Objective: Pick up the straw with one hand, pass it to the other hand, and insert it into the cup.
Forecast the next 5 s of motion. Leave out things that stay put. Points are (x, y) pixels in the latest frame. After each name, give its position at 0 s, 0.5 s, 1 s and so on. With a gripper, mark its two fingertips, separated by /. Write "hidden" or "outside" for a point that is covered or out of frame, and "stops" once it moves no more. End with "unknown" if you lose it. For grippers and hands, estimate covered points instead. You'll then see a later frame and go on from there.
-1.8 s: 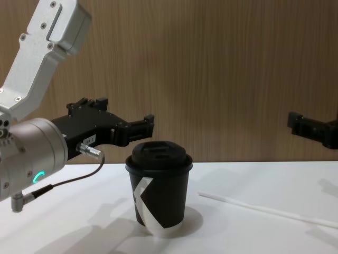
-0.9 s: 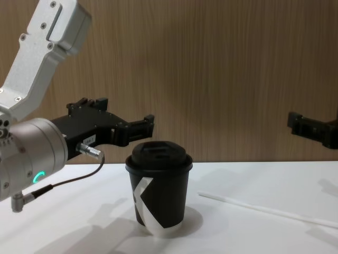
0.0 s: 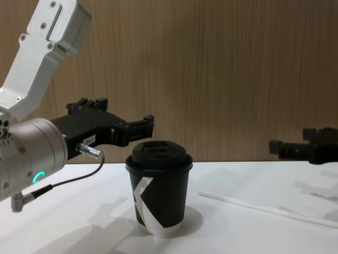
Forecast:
right gripper: (273, 147)/(306, 134) (289, 169)/(313, 155) (303, 176)/(323, 161) (309, 187)/(327, 171) (310, 200)/(325, 181) (311, 213)/(324, 192) (310, 219)/(322, 196) (308, 223)/(320, 199) (306, 227)/(317, 203) (306, 226)/(314, 208) (310, 223)/(313, 215)

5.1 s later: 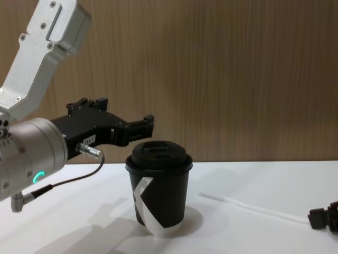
white straw: (269, 212) (269, 212) (273, 179) (273, 126) (261, 81) (241, 60) (220, 38) (201, 21) (186, 22) (171, 22) (168, 23)
left gripper: (104, 103)/(150, 120) (104, 103)/(150, 120) (104, 103)/(150, 120) (104, 103)/(150, 120) (104, 103)/(150, 120) (104, 103)/(150, 120) (104, 103)/(150, 120) (103, 103)/(150, 119) (102, 100)/(149, 116) (101, 98)/(148, 114) (93, 67)/(140, 75)
right gripper: (312, 222)/(313, 216) (314, 221)/(314, 217) (316, 191)/(316, 188) (314, 144)/(315, 142) (298, 105)/(300, 103) (273, 81)/(275, 81) (249, 58)/(250, 59) (226, 39)/(228, 42) (213, 42)/(214, 46) (200, 46)/(201, 49) (197, 46)/(199, 50)

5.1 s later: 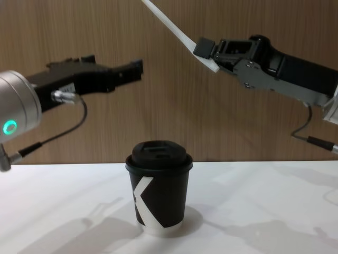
left gripper: (91, 61)/(139, 67) (88, 32)/(129, 23) (79, 17)/(122, 2) (90, 26)/(121, 0) (110, 26)/(137, 0) (127, 23)/(146, 0) (134, 18)/(148, 0) (143, 12)/(156, 0) (155, 2)/(163, 0) (158, 0)/(162, 0) (158, 0)/(161, 0)

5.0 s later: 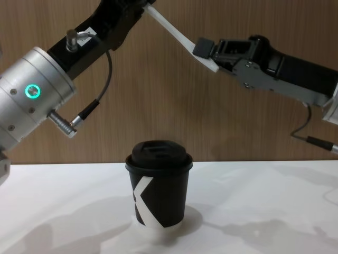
white straw: (164, 23) (164, 24) (167, 24) (167, 25) (165, 27) (158, 28) (147, 34) (138, 47) (131, 59) (130, 65) (133, 68)
left gripper: (158, 0)/(161, 0) (162, 0)/(164, 0) (166, 0)/(168, 0) (168, 0)/(170, 0) (169, 0)/(171, 0) (163, 0)/(165, 0) (154, 6)/(156, 3) (147, 17)/(148, 15) (141, 34)/(142, 32) (140, 44)/(141, 43) (143, 49)/(145, 47)
right gripper: (196, 47)/(198, 50) (191, 39)/(195, 54) (192, 29)/(200, 55) (202, 20)/(210, 51) (213, 18)/(219, 49) (217, 17)/(223, 48) stops

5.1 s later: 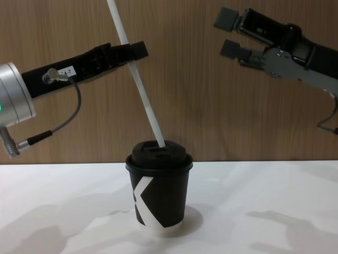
white straw: (134, 69) (136, 74) (138, 78) (143, 86) (150, 95) (157, 111) (164, 134) (161, 141) stops
left gripper: (144, 50)/(146, 48) (147, 56)/(149, 54) (149, 62)/(152, 60) (154, 68)/(156, 67) (161, 78)/(164, 77) (166, 89)/(173, 88) (163, 93)/(183, 93) (149, 79)/(181, 74) (138, 56)/(170, 46) (127, 34)/(159, 21) (119, 28)/(151, 14)
right gripper: (218, 17)/(223, 48) (218, 17)/(223, 48) (218, 17)/(223, 48) (218, 17)/(223, 48) (218, 17)/(223, 48) (218, 17)/(223, 48) (218, 17)/(223, 48) (218, 17)/(223, 48) (218, 19)/(224, 48) (219, 34)/(228, 52) (227, 60)/(234, 63)

